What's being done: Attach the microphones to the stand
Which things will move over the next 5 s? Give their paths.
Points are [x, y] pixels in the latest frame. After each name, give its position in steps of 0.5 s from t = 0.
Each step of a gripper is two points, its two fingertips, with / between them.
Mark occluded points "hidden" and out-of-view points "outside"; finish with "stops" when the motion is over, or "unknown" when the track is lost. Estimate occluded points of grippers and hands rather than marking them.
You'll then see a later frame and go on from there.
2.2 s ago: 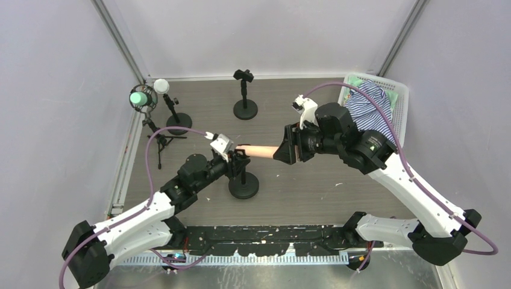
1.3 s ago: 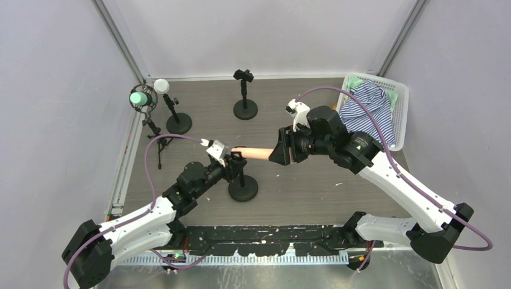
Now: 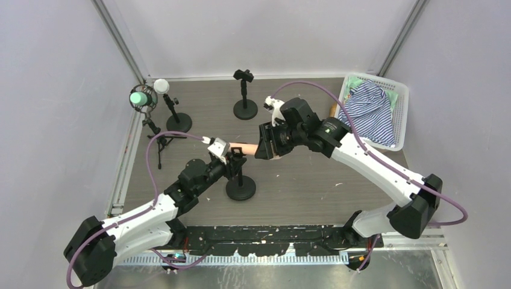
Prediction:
peach microphone: [253, 150] [248, 149] [244, 149] [239, 149] [234, 150] [223, 143] [197, 116] [205, 95] [203, 93] stops
black round-base microphone stand: [240, 176] [240, 176] [240, 176] [239, 177] [234, 177] [225, 169] [207, 142] [212, 119] [209, 116] stops
robot's left gripper: [242, 156]/[246, 158] [243, 156]/[247, 159] [243, 156]/[247, 159] [243, 158]/[247, 161] [237, 161]/[241, 164] [221, 149]/[226, 150] [198, 122]/[203, 122] [206, 100]/[210, 101] [203, 95]/[207, 96] [198, 103]/[217, 108] [209, 118]/[231, 121]
robot's right gripper: [256, 157]/[267, 153] [250, 157]/[261, 152] [245, 156]/[256, 151] [246, 159]/[257, 153] [259, 144]/[275, 130] [266, 154]/[283, 140] [270, 156]/[287, 142] [279, 161]/[296, 146] [279, 163]/[297, 149] [279, 165]/[296, 150] [284, 157]/[304, 146]

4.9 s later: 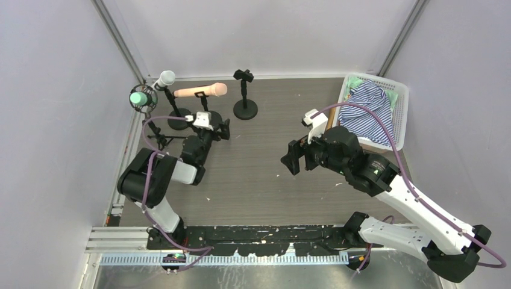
black round-base microphone stand: [245, 97] [245, 97] [245, 97] [245, 97] [247, 101] [250, 108] [247, 126] [235, 153] stops
robot's left gripper: [206, 114]/[228, 118] [213, 134]/[236, 135] [201, 147]/[225, 146] [190, 156]/[215, 161] [185, 160]/[210, 165] [185, 162]/[210, 168] [187, 162]/[212, 169] [188, 162]/[212, 170] [185, 163]/[209, 171] stops
robot's right gripper: [283, 159]/[302, 147] [285, 149]/[307, 145] [261, 123]/[280, 120] [244, 101]/[261, 98] [237, 88]/[251, 86] [242, 90]/[248, 88] [242, 118]/[246, 114] [224, 149]/[226, 143] [235, 154]/[242, 139] [270, 135]/[287, 130] [311, 130]/[331, 133]

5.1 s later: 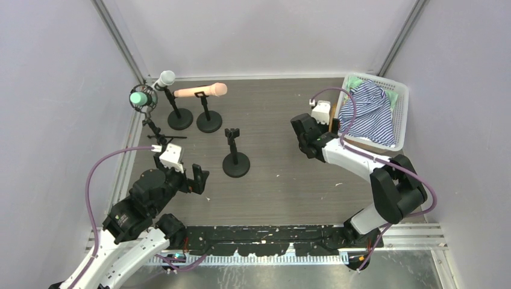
gold microphone: [330, 126] [330, 126] [330, 126] [330, 126] [330, 126] [313, 132] [291, 143] [289, 148] [287, 148] [286, 148] [282, 139]
robot's right gripper: [314, 131]/[335, 134] [321, 137]/[340, 142] [331, 137]/[350, 144] [320, 139]/[337, 147] [322, 142]/[330, 146] [310, 146]/[317, 147] [295, 164]/[302, 163] [288, 167]/[305, 165] [280, 154]/[295, 152] [282, 147]/[290, 146] [288, 124]/[295, 124]

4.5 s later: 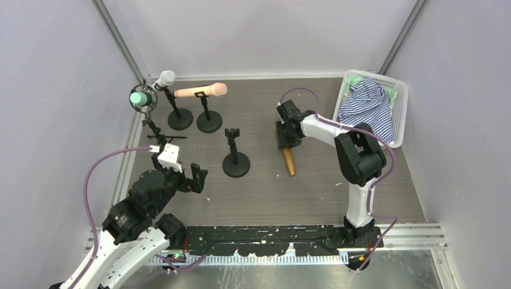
gold microphone: [286, 148] [282, 139] [278, 130] [270, 127] [264, 124] [263, 126] [260, 125] [265, 127] [282, 127] [297, 130] [299, 133]
robot's left gripper: [182, 163]/[207, 169] [182, 159]/[207, 165] [200, 147]/[222, 155] [237, 145]/[255, 159] [255, 142]/[273, 155] [261, 146]/[269, 151] [259, 146]/[266, 150] [259, 149]/[267, 153] [232, 134]/[249, 140] [218, 121]/[237, 127] [225, 117]/[242, 127]
robot's right gripper: [282, 147]/[290, 146] [287, 126]/[295, 125] [281, 118]/[288, 116] [258, 123]/[264, 119] [257, 124]/[261, 120] [256, 127]/[261, 121] [258, 118]/[266, 113] [255, 117]/[260, 115] [274, 117]/[282, 115] [293, 125]/[302, 124] [294, 129]/[303, 128]

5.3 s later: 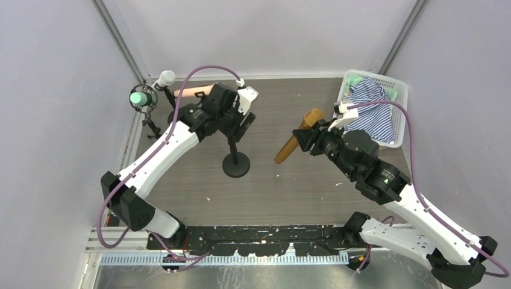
robot's left gripper: [229, 122]/[243, 133] [231, 127]/[240, 135] [228, 129]/[236, 133] [221, 128]/[230, 128] [220, 131]/[227, 127] [216, 134]/[225, 126] [204, 126]/[225, 114] [219, 123]/[238, 138] [233, 121]/[242, 142] [234, 122]/[238, 142] [234, 128]/[237, 141]

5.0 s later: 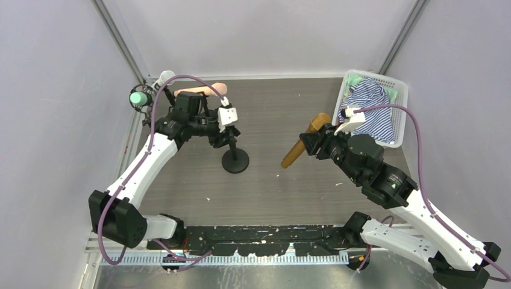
black round-base microphone stand: [234, 152] [236, 153] [261, 160] stops
gold microphone: [307, 140] [307, 140] [312, 142] [316, 143] [308, 141] [298, 137] [288, 132] [280, 128] [277, 130] [276, 132] [269, 134]
robot's left gripper: [234, 128]/[237, 141] [239, 132]/[240, 133] [266, 138]/[267, 141] [268, 132]/[272, 151] [267, 131]/[275, 150] [262, 130]/[271, 150] [258, 124]/[268, 143] [258, 128]/[266, 148] [257, 131]/[265, 151] [258, 136]/[262, 147] [258, 139]/[261, 144]
robot's right gripper: [303, 135]/[312, 134] [303, 135]/[312, 134] [307, 137]/[317, 136] [311, 139]/[321, 137] [304, 139]/[314, 135] [291, 137]/[299, 130] [283, 133]/[290, 124] [274, 129]/[280, 119] [273, 132]/[278, 121] [269, 134]/[273, 124] [265, 134]/[269, 123]

